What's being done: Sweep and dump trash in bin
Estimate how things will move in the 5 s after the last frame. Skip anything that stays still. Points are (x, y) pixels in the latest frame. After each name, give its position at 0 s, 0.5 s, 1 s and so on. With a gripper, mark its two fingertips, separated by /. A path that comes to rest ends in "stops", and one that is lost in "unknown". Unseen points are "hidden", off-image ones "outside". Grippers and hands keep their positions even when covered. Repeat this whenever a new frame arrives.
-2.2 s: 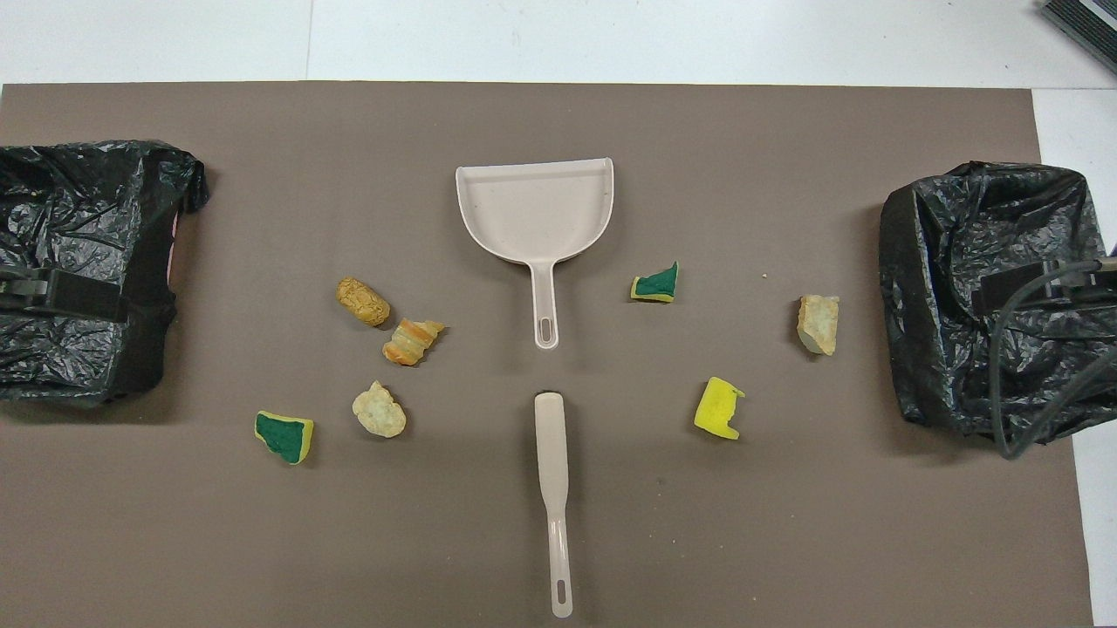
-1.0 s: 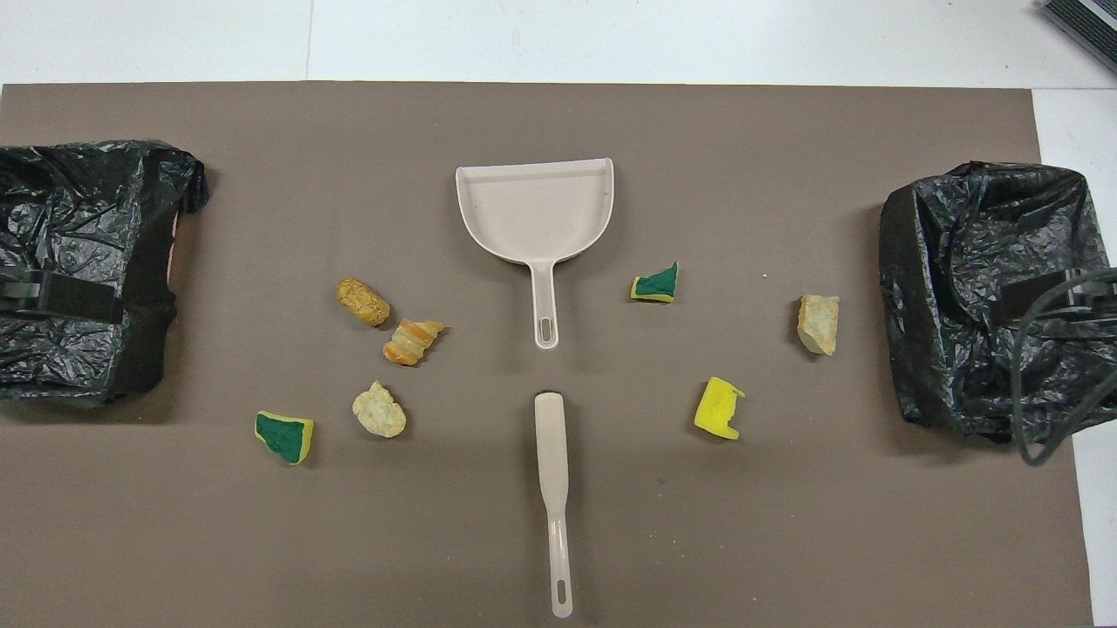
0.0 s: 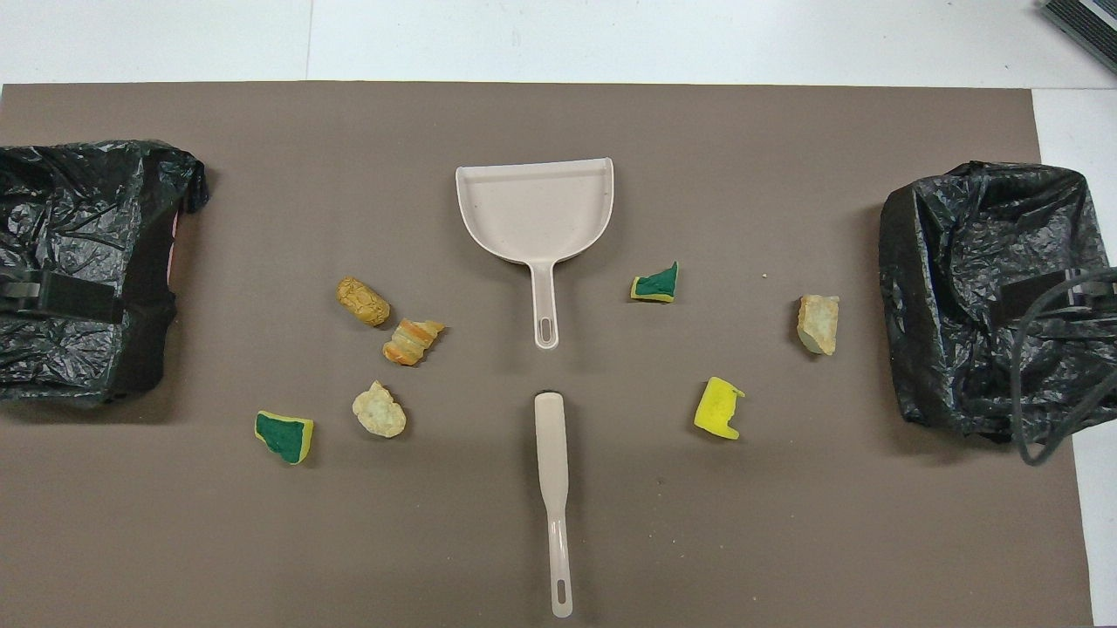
robot's left gripper: (111, 309)/(7, 305) (111, 309)/(7, 305) (111, 309)/(7, 305) (111, 309)/(7, 305) (111, 309)/(7, 305) (111, 309)/(7, 305) (111, 309)/(7, 305) (114, 310)/(9, 304) (178, 329)/(75, 318) (371, 408)/(277, 398) (497, 476)/(415, 467)
robot's right gripper: (1096, 314)/(997, 313) (1096, 314)/(997, 313) (1096, 314)/(997, 313) (1096, 314)/(997, 313) (1096, 314)/(997, 313) (1096, 314)/(997, 313) (1100, 314)/(1001, 313) (1098, 314)/(999, 313) (1094, 313)/(995, 313) (1056, 311)/(958, 316) (969, 289)/(878, 301)

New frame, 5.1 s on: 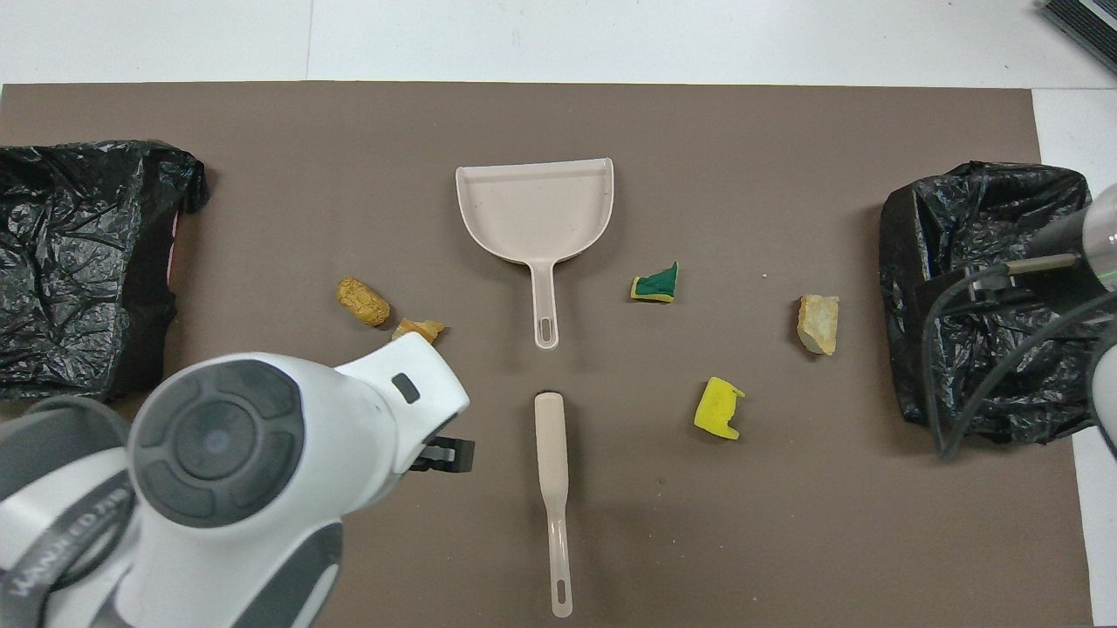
beige dustpan: (538, 223) (538, 223) (538, 223) (538, 223) (538, 223) (534, 225) (526, 231) (542, 278) (573, 347) (581, 368) (575, 368)
beige hand brush: (553, 497) (553, 497) (553, 497) (553, 497) (540, 493) (482, 468) (371, 430) (261, 424) (225, 442) (245, 452) (330, 440)
striped croissant piece: (412, 340) (412, 340) (412, 340) (412, 340) (412, 340) (412, 340) (412, 340) (412, 340) (412, 340) (412, 340) (443, 334)
pale rounded bread piece: hidden (379, 410) (379, 410) (379, 410) (379, 410) (379, 410) (379, 410) (379, 410) (379, 410) (379, 410) (429, 401)
green and yellow sponge piece: hidden (284, 436) (284, 436) (284, 436) (284, 436) (284, 436) (284, 436) hidden (284, 436) (289, 436) (373, 430)
robot's left gripper: (510, 483)/(429, 474) (573, 520)/(502, 514) (588, 547)/(520, 543) (579, 555)/(530, 556) (561, 552)/(542, 552) (479, 515)/(459, 514) (335, 475)/(313, 478) (245, 466)/(224, 473) (248, 494)/(227, 502) (297, 497)/(276, 502) (370, 475)/(351, 479)
robot's right gripper: (955, 287)/(866, 300) (826, 265)/(744, 277) (692, 276)/(619, 291) (606, 293)/(541, 307) (563, 309)/(509, 319) (555, 319)/(533, 323) (596, 313)/(575, 326) (651, 328)/(638, 349) (684, 343)/(683, 368) (678, 340)/(681, 364) (675, 340)/(677, 363)

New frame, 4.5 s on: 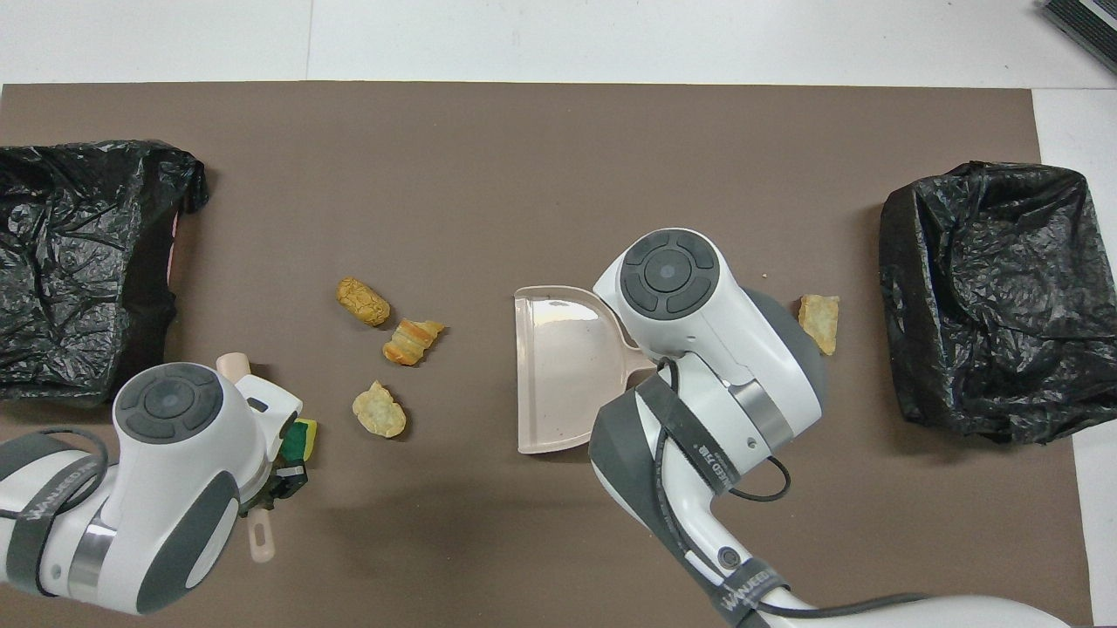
beige hand brush: (246, 452) (339, 438) (430, 427) (489, 421) (484, 406) (434, 386) (373, 363) (312, 340) (364, 369) (456, 420) (490, 429)
golden fried nugget: (363, 302) (364, 300) (365, 298) (365, 298) (365, 298) (365, 298) (365, 298) (365, 298) (424, 324) (506, 360) (538, 374)
striped croissant piece: (412, 340) (446, 334) (480, 328) (534, 321) (541, 320) (535, 321) (534, 321) (533, 321) (532, 321) (541, 323) (550, 326)
pale rounded bread piece: (379, 410) (434, 400) (489, 391) (557, 390) (576, 393) stops
green and yellow sponge piece: (290, 436) (382, 430) (472, 425) (524, 426) (529, 419) (525, 417) (525, 417) (525, 417) (525, 417) (529, 417) (537, 418)
robot's left gripper: (305, 494)/(285, 500) (376, 473)/(357, 477) (429, 479)/(411, 476) (494, 481)/(476, 475) (477, 455)/(458, 454) (381, 406)/(361, 408) (268, 359)/(248, 360) (274, 374)/(255, 373) (358, 414)/(340, 411) (467, 478)/(448, 477) (504, 485)/(485, 485)

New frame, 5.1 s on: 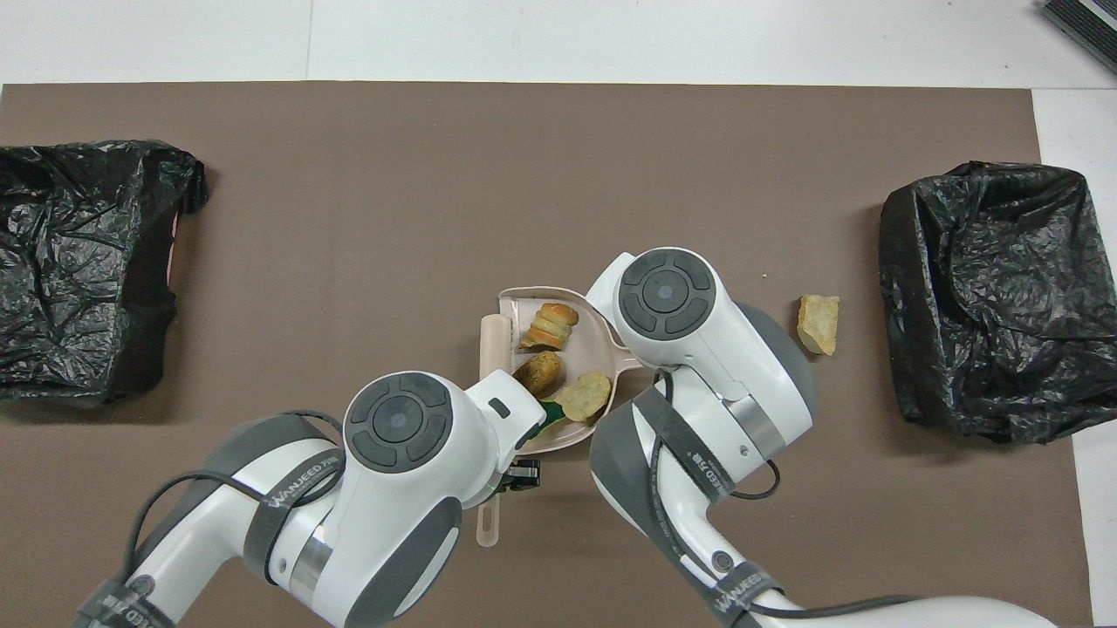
beige dustpan: (569, 368) (569, 365) (572, 357) (615, 332) (761, 275) (857, 257) (1019, 285) (1077, 298) (1108, 290) (1093, 270) (970, 241)
beige hand brush: (492, 424) (444, 437) (440, 457) (459, 495) (537, 560) (541, 573) stops
golden fried nugget: (539, 373) (538, 372) (541, 364) (582, 339) (719, 282) (808, 266) (972, 291) (1029, 305) (984, 284) (981, 283) hidden
striped croissant piece: (550, 326) (550, 323) (553, 316) (596, 292) (735, 234) (826, 214) (991, 240) (1040, 254) (988, 229) (984, 227) hidden
pale rounded bread piece: (583, 396) (586, 391) (590, 384) (633, 362) (773, 314) (863, 301) (1031, 326) (1089, 336) (1047, 319) (1026, 316) (1031, 316)
green and yellow sponge piece: (539, 419) (539, 419) (542, 411) (584, 388) (716, 335) (802, 318) (965, 343) (1021, 357) (987, 372) stops
robot's left gripper: (502, 481)/(483, 481) (457, 495)/(435, 497) (460, 526)/(438, 530) (514, 576)/(494, 580) outside outside outside (565, 559)/(496, 564) (513, 425)/(443, 425) (418, 350)/(345, 345) (287, 296)/(207, 286)
robot's right gripper: (672, 340)/(674, 364) (675, 334)/(678, 357) (689, 324)/(692, 347) (774, 292)/(776, 317) (889, 262)/(890, 287) (1091, 268)/(1089, 295) outside outside outside outside outside/(1107, 296)

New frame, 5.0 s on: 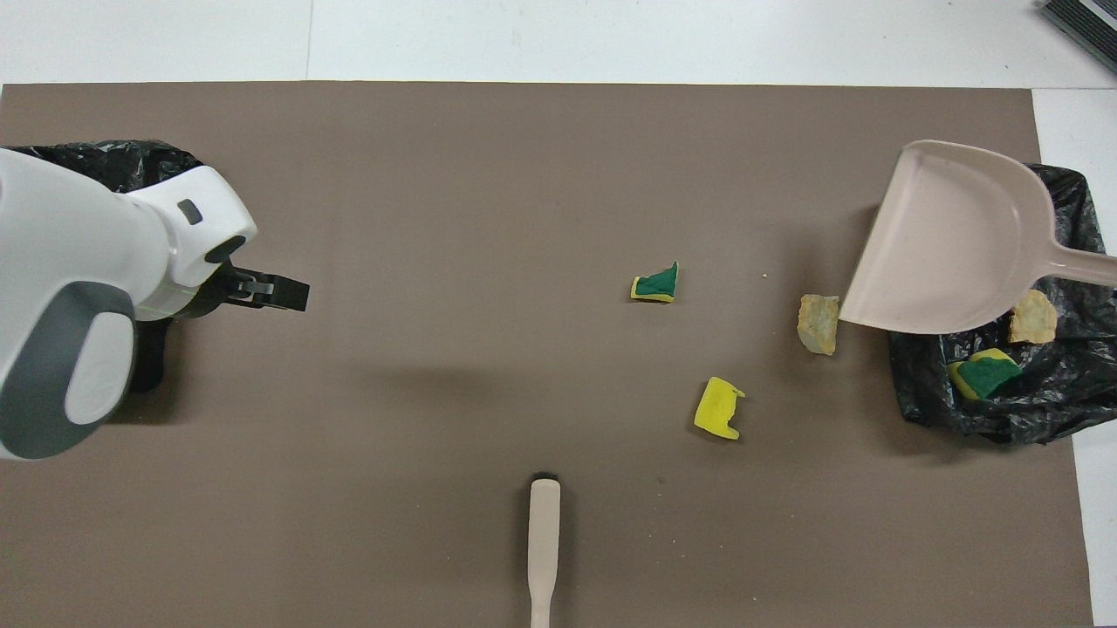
beige dustpan: (970, 241) (893, 230) (776, 222) (684, 216) (566, 228) (555, 235) (534, 251) stops
robot's left gripper: (288, 297)/(209, 286) (197, 294)/(103, 284) (123, 301)/(18, 292) (101, 308)/outside (102, 308)/outside (102, 308)/outside (102, 309)/outside (101, 308)/outside (101, 308)/outside (106, 301)/outside (206, 270)/(109, 252)
robot's right gripper: outside/(1110, 296) (950, 300)/(929, 320) (813, 309)/(788, 321) (702, 301)/(677, 309) (583, 325)/(558, 326) (545, 343)/(522, 342) (562, 357)/(496, 355) (553, 443)/(482, 441) (560, 556)/(489, 555) (571, 614)/(503, 609) outside/(518, 626)

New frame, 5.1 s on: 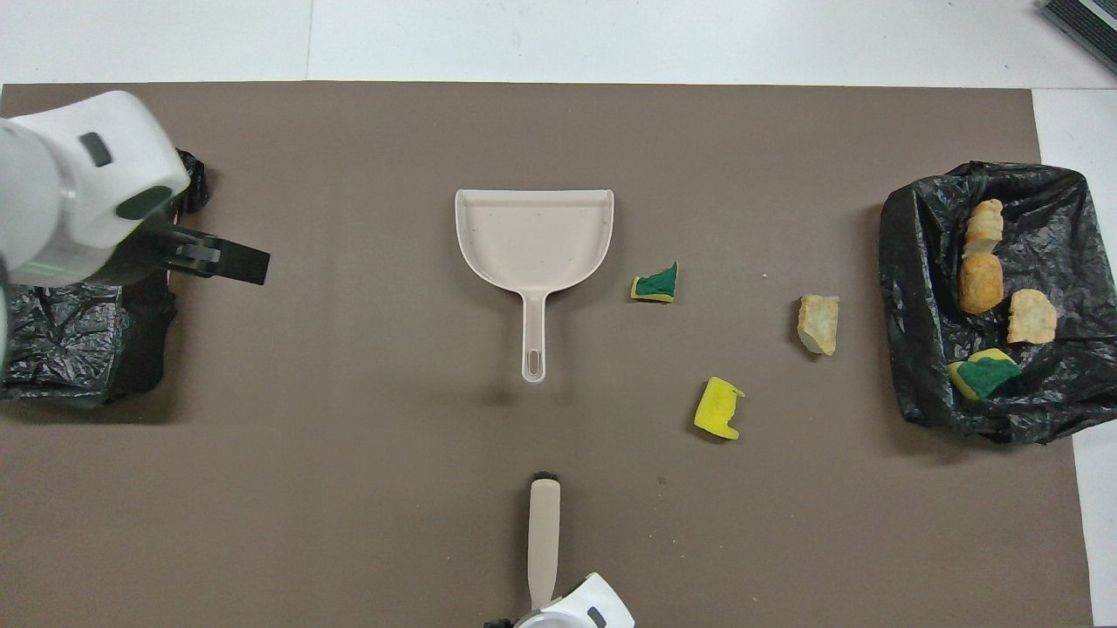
beige dustpan: (534, 251) (534, 251) (534, 251) (533, 247) (533, 242) (520, 225) (507, 246) (507, 276) (519, 300) (521, 314) (522, 323)
beige hand brush: (543, 572) (547, 570) (596, 529) (719, 460) (842, 390) (867, 372) (819, 379) (742, 397) (732, 405) (746, 420) (752, 431)
pale angular bread chunk: (817, 324) (817, 324) (817, 324) (817, 324) (817, 324) (821, 324) (785, 331) (708, 348) (686, 351) stops
yellow sponge piece: (717, 408) (717, 408) (717, 408) (717, 408) (717, 408) (717, 408) (717, 408) (712, 410) (701, 421) stops
robot's left gripper: (267, 267)/(175, 247) (444, 269)/(365, 257) (554, 320)/(487, 312) (571, 347)/(508, 338) (541, 348)/(515, 344) (508, 324)/(486, 319) (444, 331)/(426, 316) (408, 328)/(400, 307) (412, 334)/(409, 312) (417, 353)/(418, 331) (415, 369)/(416, 347)
robot's right gripper: outside/(521, 626) (555, 613)/(537, 610) (641, 546)/(621, 542) (782, 454)/(761, 453) (899, 405)/(877, 406) (879, 406)/(861, 407) (836, 411)/(818, 413) (751, 434)/(734, 437) (750, 442)/(732, 444) (767, 498)/(747, 494) (707, 545)/(689, 537)

